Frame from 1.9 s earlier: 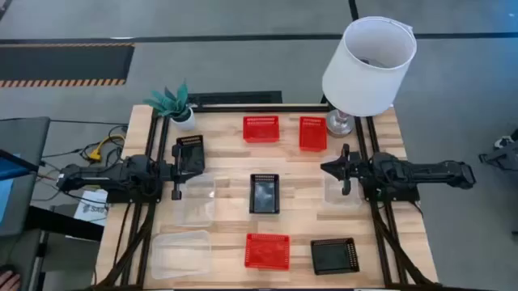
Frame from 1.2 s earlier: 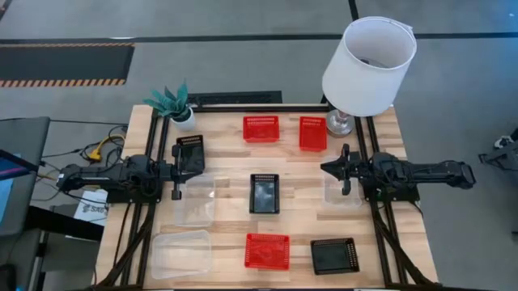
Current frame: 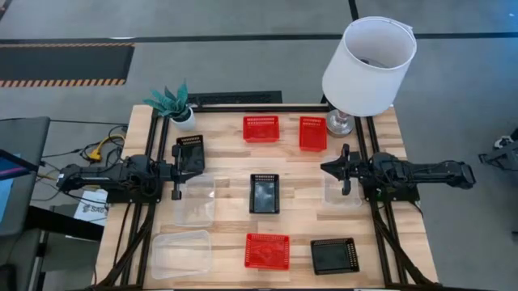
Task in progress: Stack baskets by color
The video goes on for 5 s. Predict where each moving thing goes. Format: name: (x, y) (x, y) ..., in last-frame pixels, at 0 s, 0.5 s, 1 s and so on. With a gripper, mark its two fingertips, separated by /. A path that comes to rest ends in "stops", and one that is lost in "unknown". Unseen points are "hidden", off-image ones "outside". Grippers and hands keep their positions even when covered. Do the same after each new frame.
robot's left gripper: (203, 173)/(203, 173) (203, 173)/(203, 173) (203, 173)/(203, 173) (203, 170)/(203, 170) (203, 170)/(203, 170) (203, 167)/(203, 168) stops
robot's right gripper: (320, 168)/(321, 165) (320, 168)/(321, 165) (321, 166)/(321, 163) (321, 165)/(321, 162) (317, 158)/(318, 152) (315, 165)/(322, 159) (325, 177)/(333, 171) (327, 186)/(341, 181) (321, 189)/(335, 184) (315, 187)/(327, 183) (322, 184)/(323, 183)

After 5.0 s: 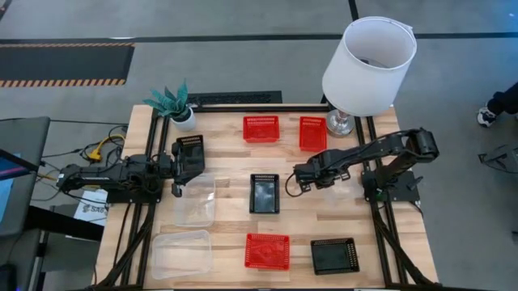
clear plastic container: (341, 176) (302, 158) (265, 168) (228, 178) (200, 187) (202, 189) (197, 194) (194, 198) stops
robot's left gripper: (203, 163)/(203, 172) (198, 157)/(198, 166) (178, 134)/(181, 142) (168, 128)/(171, 137) (170, 130)/(173, 139) (170, 130)/(173, 139) (170, 130)/(173, 139) (172, 132)/(174, 141) (189, 144)/(192, 152) (172, 160)/(179, 165) (177, 179)/(185, 183)
robot's right gripper: (322, 184)/(323, 183) (285, 170)/(285, 170) (222, 179)/(222, 179) (187, 187)/(187, 187) (192, 192)/(192, 192) (193, 194)/(194, 194) (192, 197)/(197, 197) (189, 200)/(200, 196) (251, 189)/(262, 179) (272, 184)/(279, 169) (305, 172)/(312, 157)

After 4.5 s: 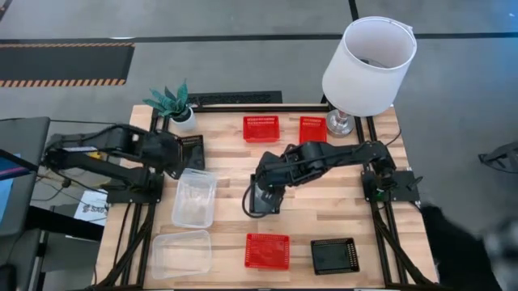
robot's left gripper: (172, 160)/(179, 165) (177, 179)/(185, 183) (180, 186)/(185, 189) (183, 187)/(183, 187) (189, 190)/(189, 190) (177, 187)/(177, 187) (176, 185)/(182, 187) (193, 172)/(202, 177) (219, 215)/(219, 226) (195, 240)/(194, 252) (180, 240)/(181, 251)
robot's right gripper: (272, 184)/(279, 169) (305, 172)/(312, 157) (322, 173)/(328, 161) (329, 173)/(334, 161) (330, 174)/(335, 161) (330, 175)/(335, 162) (330, 175)/(335, 162) (330, 175)/(335, 162) (322, 180)/(328, 167) (313, 186)/(319, 172) (312, 186)/(317, 173)

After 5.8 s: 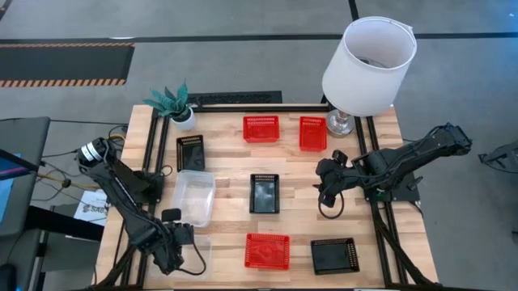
clear plastic container: (180, 257) (180, 254) (180, 253) (180, 250) (180, 249) (188, 250) (216, 243) (216, 186) (197, 181) (193, 187) (189, 192)
robot's left gripper: (183, 236)/(182, 245) (187, 232)/(187, 241) (193, 228)/(193, 237) (202, 229)/(201, 237) (203, 229)/(201, 237) (207, 236)/(207, 236) (222, 212)/(222, 212) (197, 159)/(197, 159) (176, 170)/(176, 170) (166, 178)/(166, 178) (170, 174)/(170, 174)
robot's right gripper: (313, 186)/(317, 173) (313, 189)/(317, 175) (313, 189)/(317, 175) (313, 189)/(317, 175) (314, 190)/(317, 176) (314, 190)/(317, 176) (314, 190)/(317, 176) (315, 195)/(318, 180) stops

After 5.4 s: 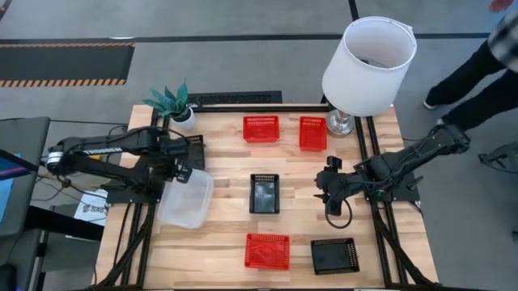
clear plastic container: (186, 198) (183, 204) (183, 202) (183, 202) (183, 202) (182, 200) (183, 195) (184, 192) stops
clear plastic container: (186, 199) (183, 205) (183, 203) (183, 203) (183, 203) (182, 201) (183, 196) (184, 192) stops
clear plastic container: (186, 197) (183, 203) (183, 201) (183, 201) (183, 201) (182, 200) (183, 195) (184, 191) stops
robot's left gripper: (171, 181)/(171, 181) (172, 184)/(173, 184) (168, 178)/(176, 182) (173, 165)/(182, 170) (176, 165)/(182, 172) (170, 169)/(177, 176) (168, 160)/(175, 166) (170, 177)/(177, 184) (193, 159)/(199, 166) (223, 194)/(223, 195) (214, 176)/(214, 176)
robot's right gripper: (314, 196)/(315, 181) (313, 195)/(315, 180) (317, 199)/(316, 183) (318, 191)/(318, 175) (316, 198)/(317, 183) (314, 199)/(314, 184) (314, 199)/(314, 185) (308, 192)/(309, 178) (309, 193)/(309, 178) (308, 192)/(309, 177) (307, 183)/(307, 168)

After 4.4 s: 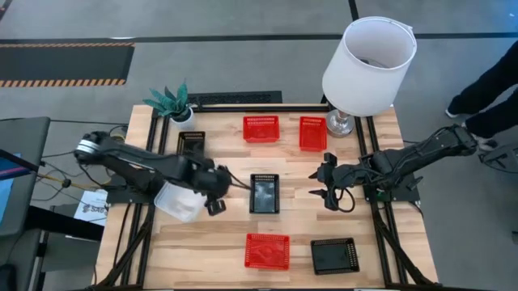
red plastic basket: (267, 251) (267, 251) (267, 251) (267, 251) (267, 251) (267, 251) (267, 251) (267, 251) (283, 208) (301, 150) (313, 130)
robot's left gripper: (223, 188)/(224, 192) (214, 181)/(214, 181) (222, 160)/(222, 160) (241, 158)/(241, 158) (234, 167)/(234, 167) (228, 156)/(228, 156) (228, 165)/(228, 165) (225, 164)/(225, 164) (215, 159)/(215, 159) stops
robot's right gripper: (309, 193)/(309, 178) (307, 186)/(308, 171) (301, 171)/(300, 157) (298, 157)/(304, 149) (307, 200)/(313, 193) (279, 224)/(281, 213) (270, 243)/(272, 230) (280, 243)/(281, 239) (282, 225)/(282, 224) (313, 162)/(313, 162) (323, 144)/(323, 144)

